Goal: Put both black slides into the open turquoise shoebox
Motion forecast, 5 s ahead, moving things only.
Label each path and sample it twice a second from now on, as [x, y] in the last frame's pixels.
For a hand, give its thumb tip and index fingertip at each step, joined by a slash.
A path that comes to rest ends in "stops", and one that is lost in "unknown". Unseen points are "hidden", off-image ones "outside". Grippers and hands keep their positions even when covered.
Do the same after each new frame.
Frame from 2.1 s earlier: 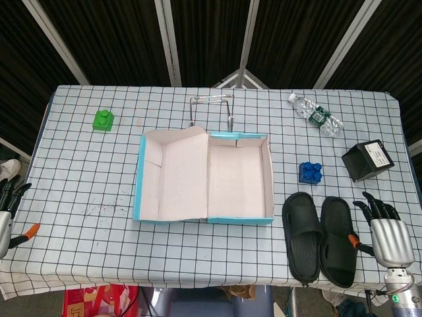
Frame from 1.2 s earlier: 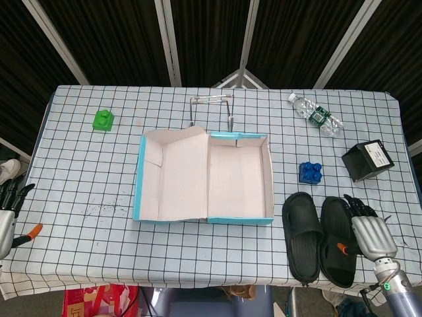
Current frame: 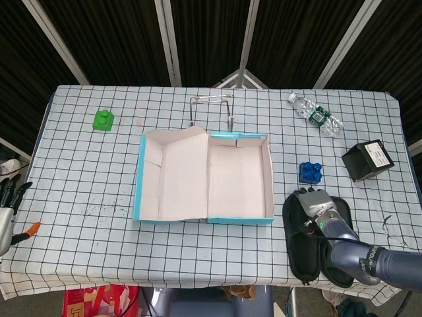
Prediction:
black slide sandal: [303, 236] [304, 236] [301, 239] [299, 240] [287, 220] [253, 191] [231, 171] [224, 160] [224, 161] [226, 168] [223, 176]
left robot hand: [40, 223]/[32, 182] [41, 223]/[35, 183] [43, 224]/[37, 184] [42, 224]/[36, 184] [40, 223]/[33, 183] [41, 220]/[32, 180] [44, 218]/[35, 178] [47, 216]/[37, 178] stops
right robot hand: [309, 232]/[295, 193] [312, 230]/[301, 194] [309, 231]/[299, 198] [305, 229]/[296, 197] [296, 211]/[288, 176] [263, 187]/[265, 151] [242, 172]/[251, 136] [237, 165]/[246, 130] [237, 168]/[243, 133] [239, 174]/[241, 141] [236, 182]/[237, 148]

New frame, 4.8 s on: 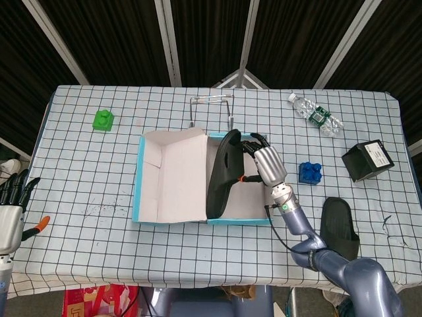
black slide sandal: [226, 172] [220, 182] [216, 184] [214, 188] stops
open turquoise shoebox: [203, 178] [201, 186] [198, 187] [196, 189] stops
right robot hand: [238, 178]/[240, 145] [232, 187]/[231, 153] [228, 189]/[227, 155] [224, 191]/[222, 159] [223, 192]/[220, 160] [224, 191]/[220, 160] [225, 192]/[221, 159] [222, 193]/[218, 158] [222, 192]/[215, 156] [224, 191]/[215, 155] [227, 189]/[219, 155]

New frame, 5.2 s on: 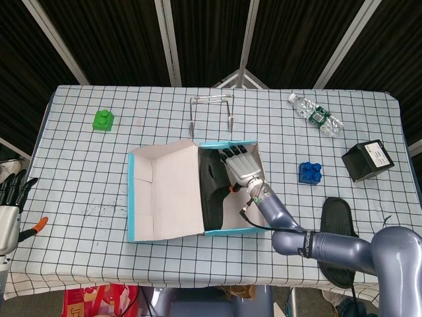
left robot hand: [47, 217]/[37, 178] [46, 217]/[36, 178] [45, 216]/[34, 177] [44, 216]/[31, 176] [41, 215]/[28, 174] [40, 216]/[26, 175] stops
right robot hand: [229, 189]/[220, 155] [242, 185]/[230, 151] [279, 181]/[269, 144] [341, 204]/[334, 163] [365, 251]/[358, 208] [355, 268]/[353, 225] [350, 277]/[351, 233] [349, 277]/[350, 234] [344, 275]/[343, 231] [341, 273]/[338, 232] [340, 272]/[337, 234]

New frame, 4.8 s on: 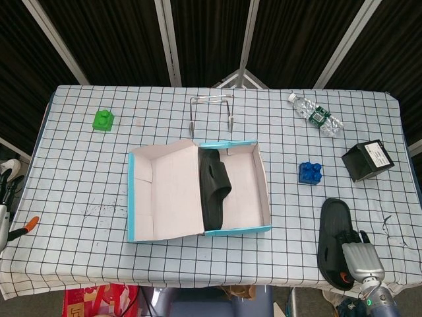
black slide sandal: [337, 244] [334, 238] [327, 211] [297, 186] [247, 165] [234, 160] [231, 170] [233, 174] [237, 180] [236, 186] [236, 188]
left robot hand: [38, 217]/[24, 176] [38, 218]/[23, 177] [39, 218]/[25, 177] [42, 217]/[28, 176] [44, 218]/[33, 177] stops
right robot hand: [341, 274]/[338, 234] [338, 267]/[337, 234] [332, 240]/[330, 206] [304, 213]/[303, 177] [251, 182]/[257, 147] [238, 172]/[248, 142] [236, 180]/[245, 153] [236, 182]/[243, 157] [241, 188]/[248, 164] [240, 195]/[247, 169] [239, 200]/[246, 174]

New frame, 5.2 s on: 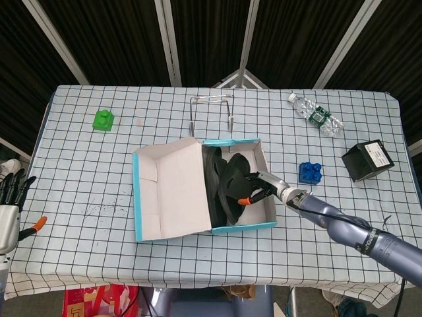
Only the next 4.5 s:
black slide sandal: [217, 186] [219, 185] [225, 184] [225, 185] [225, 186] [227, 186] [231, 187] stops
black slide sandal: [236, 188] [239, 188] [246, 186] [247, 187] [248, 187] [251, 186] [256, 186] stops
open turquoise shoebox: [202, 188] [206, 187] [211, 186] [212, 186] [211, 187] [214, 188] [218, 190] stops
right robot hand: [239, 201]/[245, 176] [241, 203]/[248, 178] [245, 205]/[252, 179] [244, 207]/[252, 180] [248, 208]/[254, 178] [255, 207]/[255, 171] [265, 205]/[261, 168] [287, 188]/[288, 155] [332, 211]/[333, 176] [355, 236]/[352, 201]

